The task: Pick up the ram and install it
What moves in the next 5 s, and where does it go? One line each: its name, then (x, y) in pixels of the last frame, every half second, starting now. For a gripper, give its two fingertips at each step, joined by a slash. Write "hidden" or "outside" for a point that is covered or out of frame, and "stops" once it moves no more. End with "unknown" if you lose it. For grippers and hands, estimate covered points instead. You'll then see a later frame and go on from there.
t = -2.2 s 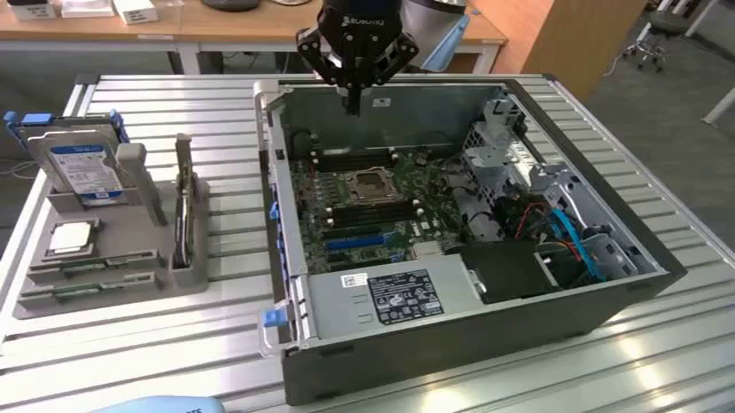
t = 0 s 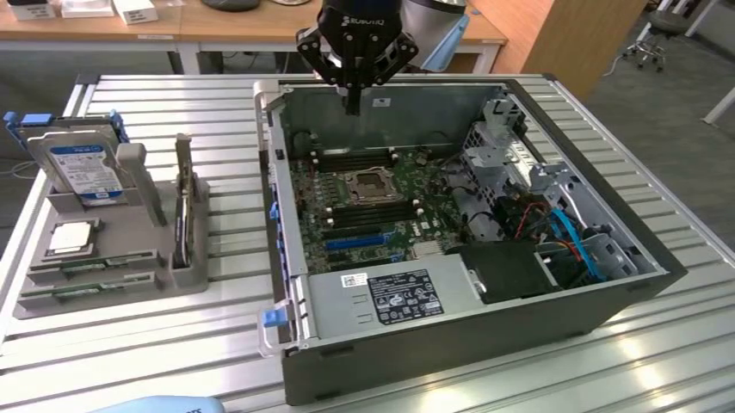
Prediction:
gripper: (351, 110)/(351, 110) (350, 110)/(350, 110) (347, 111)/(347, 111) (341, 111)/(340, 111) (335, 112)/(335, 112) (329, 112)/(329, 112) (323, 112)/(323, 112) (317, 112)/(317, 112) (311, 112)/(311, 112) (305, 112)/(305, 112) (300, 112)/(300, 112)

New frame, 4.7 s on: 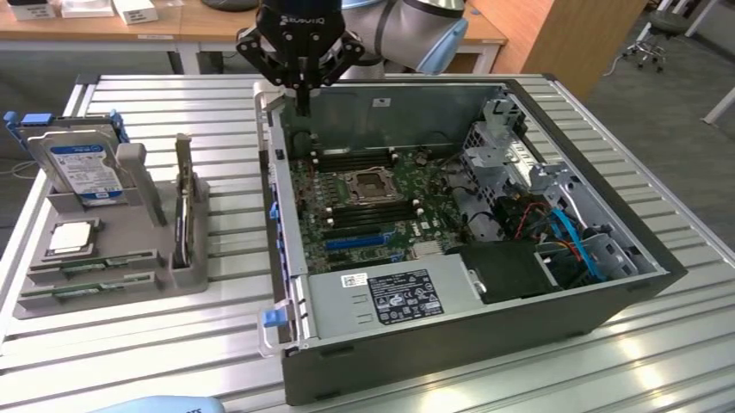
gripper: (303, 112)/(303, 112) (298, 112)/(298, 112) (293, 112)/(293, 112) (287, 112)/(287, 112) (281, 112)/(281, 112) (275, 111)/(275, 111) (269, 111)/(269, 111) (263, 110)/(262, 110) (253, 110)/(253, 110) (243, 110)/(243, 110) (232, 110)/(232, 110)

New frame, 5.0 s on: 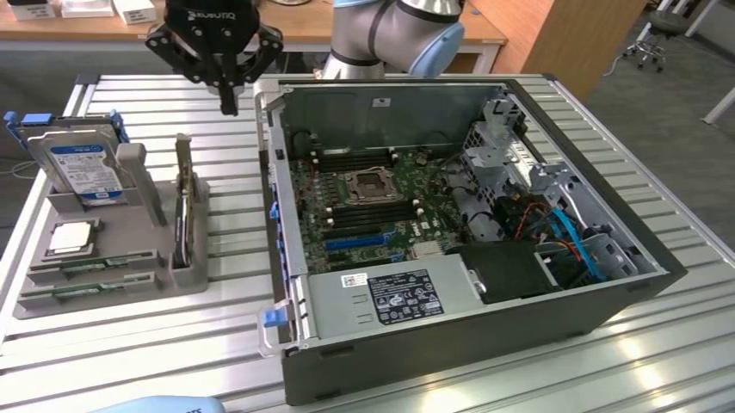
gripper: (232, 110)/(232, 110) (221, 110)/(220, 110) (208, 110)/(208, 110) (196, 110)/(196, 110) (188, 110)/(188, 110) (186, 110)/(186, 110) (184, 110)/(184, 110) (182, 110)/(182, 110) (179, 109)/(178, 109) stops

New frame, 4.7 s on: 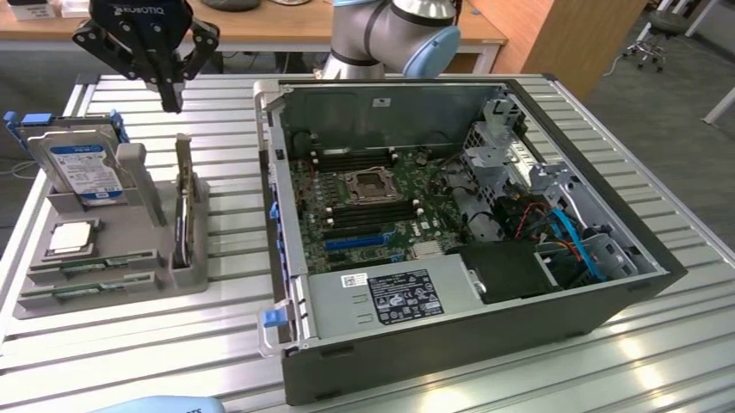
gripper: (175, 108)/(175, 108) (171, 108)/(171, 108) (162, 109)/(161, 109) (150, 109)/(149, 109) (144, 109)/(144, 109) (143, 111)/(143, 111) (142, 115)/(142, 115) (140, 119)/(140, 119) (138, 123)/(138, 123) (136, 127)/(136, 127) (133, 131)/(133, 131)

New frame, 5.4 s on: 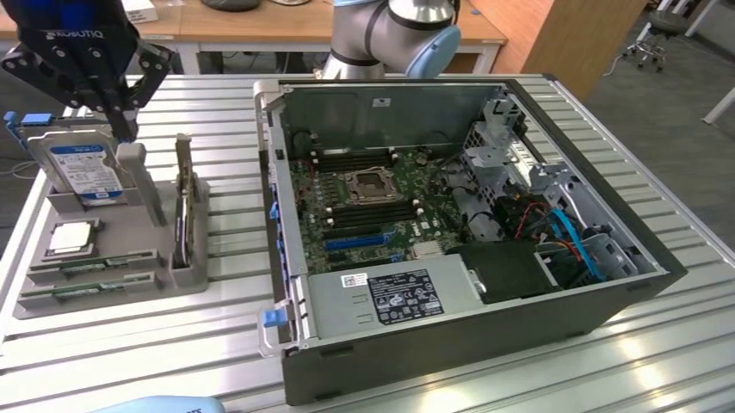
gripper: (130, 136)/(130, 136) (126, 140)/(126, 140) (122, 146)/(122, 146) (119, 151)/(119, 151) (116, 154)/(115, 154) (102, 156)/(102, 156) (84, 159)/(84, 159) (70, 161)/(70, 161) stops

